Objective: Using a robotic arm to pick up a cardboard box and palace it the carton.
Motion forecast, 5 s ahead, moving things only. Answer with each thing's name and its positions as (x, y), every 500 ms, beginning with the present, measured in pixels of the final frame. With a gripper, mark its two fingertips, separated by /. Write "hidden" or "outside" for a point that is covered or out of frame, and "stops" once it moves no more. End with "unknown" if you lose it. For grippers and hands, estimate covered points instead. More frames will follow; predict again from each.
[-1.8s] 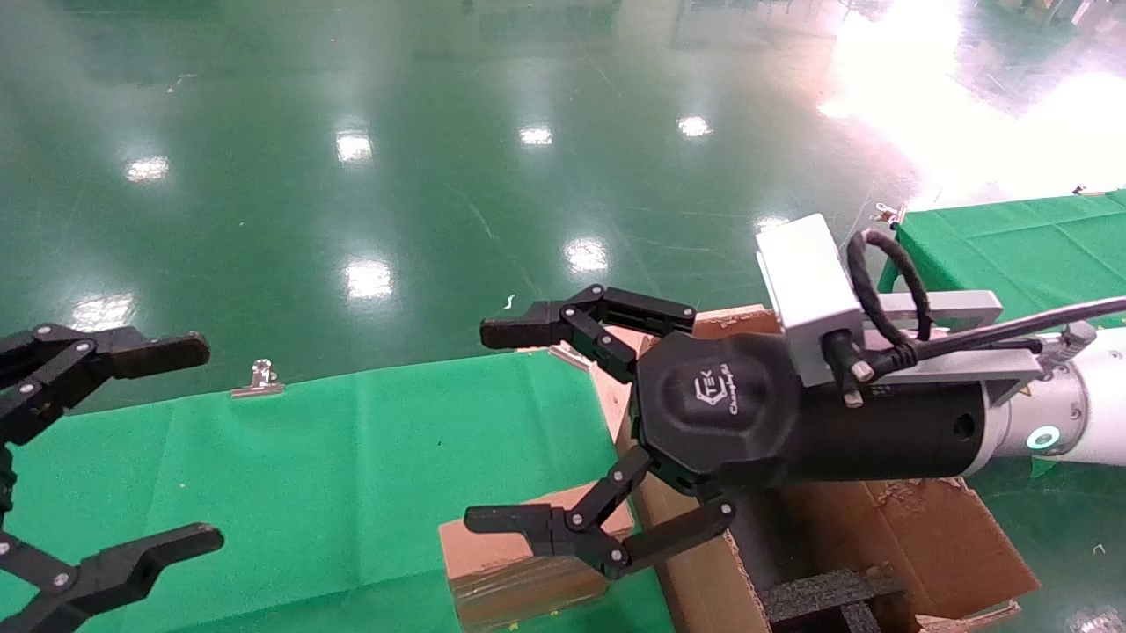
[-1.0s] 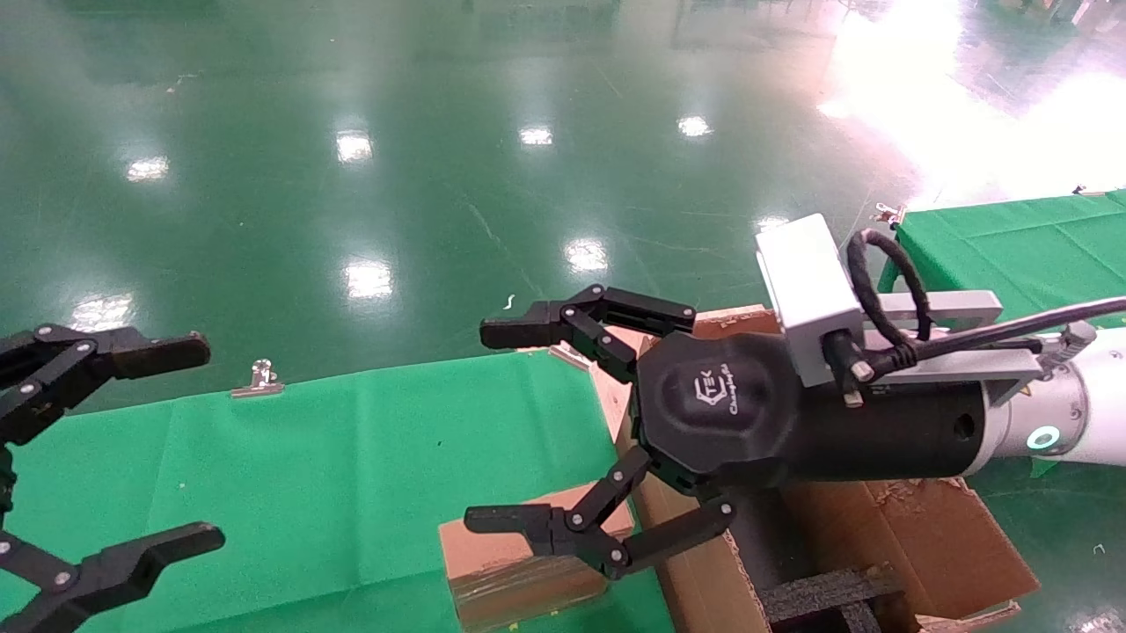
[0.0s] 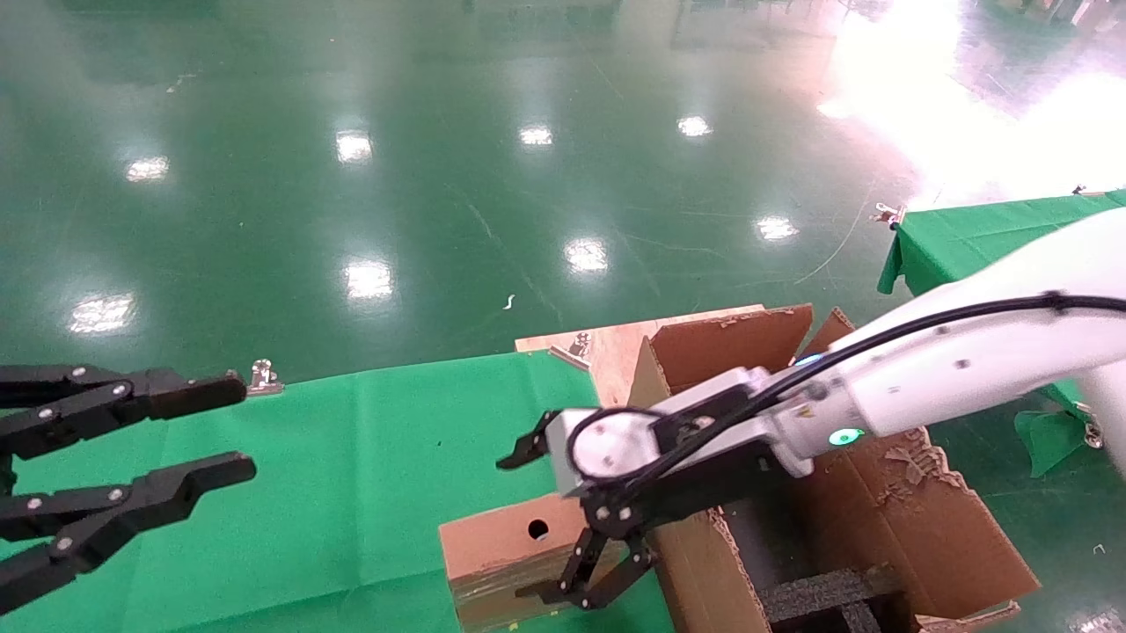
small brown cardboard box: (535, 556) (535, 556) (535, 556) (535, 556) (534, 543) (528, 475) (533, 361) (621, 323) (794, 331) (851, 352) (870, 372)
robot's left gripper: (102, 512)/(96, 421) (111, 476)/(109, 449) (111, 467)/(111, 456) (109, 488)/(106, 438) (92, 531)/(86, 409) (67, 566)/(62, 391) (61, 573)/(57, 388) stops
robot's right gripper: (523, 583)/(507, 481) (554, 574)/(529, 488) (561, 570)/(532, 489) (556, 566)/(531, 495) (546, 554)/(531, 512) (532, 495)/(526, 476) (551, 353)/(545, 334) (620, 321)/(615, 303) (798, 328)/(796, 312) (891, 372)/(890, 357) (878, 366)/(881, 353)

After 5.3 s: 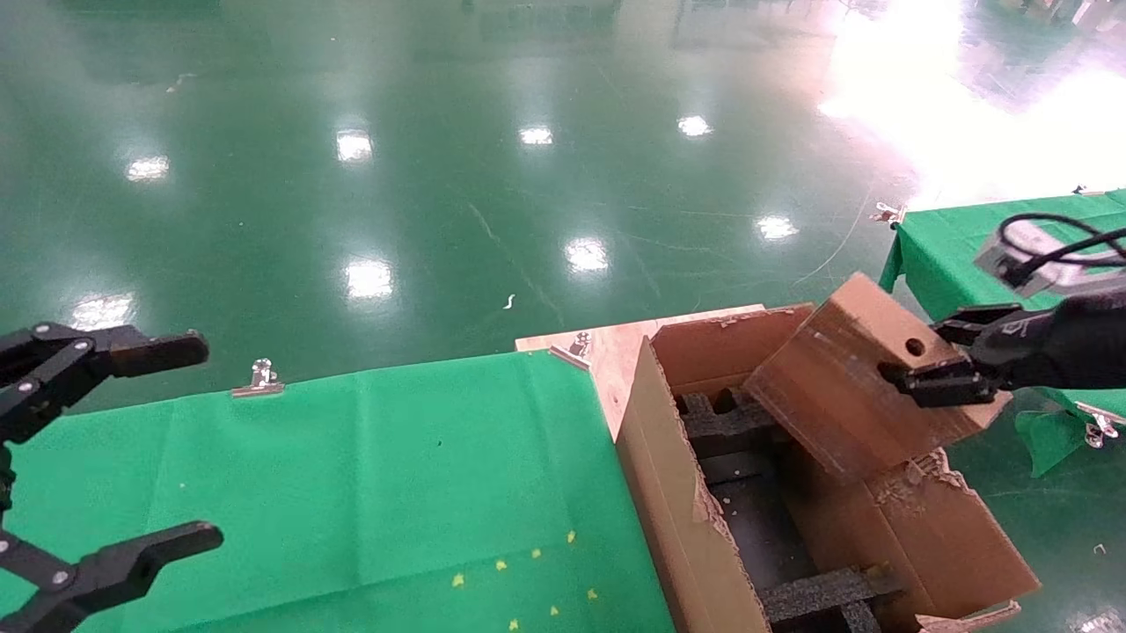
small brown cardboard box: (874, 378) (868, 390) (881, 406) (902, 430) (883, 446) (865, 462) (850, 475) (841, 484) (833, 492) (827, 502) (822, 511)
robot's right gripper: (881, 365)/(886, 357) (883, 368)/(890, 361) (903, 379)/(912, 375) (916, 408)/(925, 406) (899, 427)/(908, 424) (870, 440)/(879, 438) (844, 456)/(852, 453) (831, 477)/(839, 474) (826, 485)/(835, 482) (826, 475)/(842, 469) (815, 421)/(849, 409)

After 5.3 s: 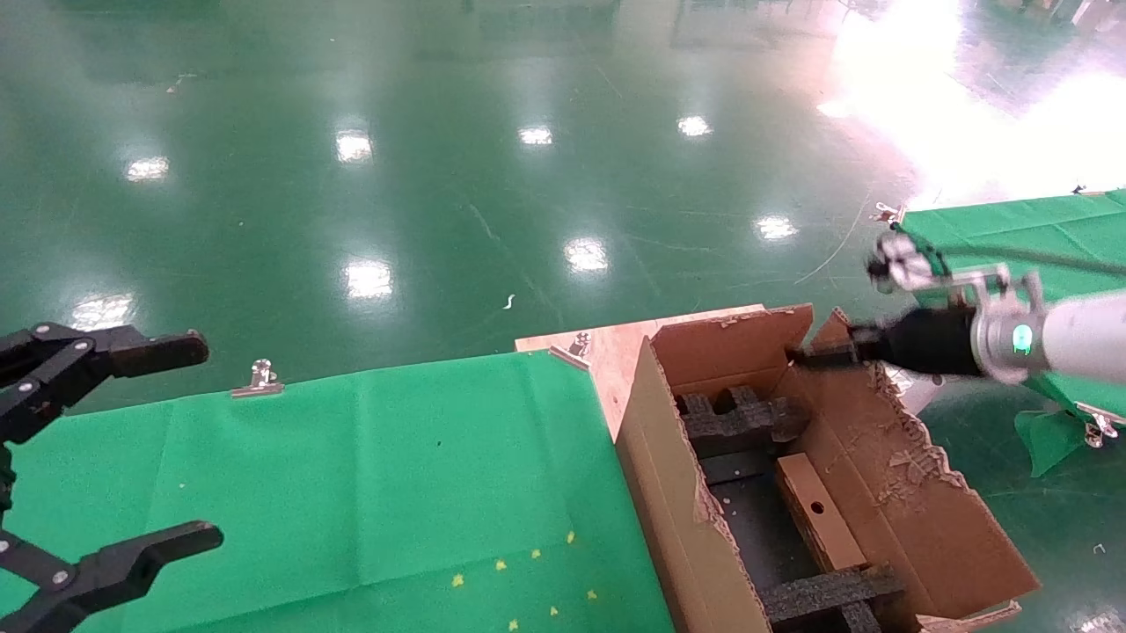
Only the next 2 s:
robot's right gripper: (789, 346)/(832, 328) (736, 257)/(783, 231) (714, 264)/(760, 236) (622, 297)/(661, 260) (542, 337)/(575, 280)

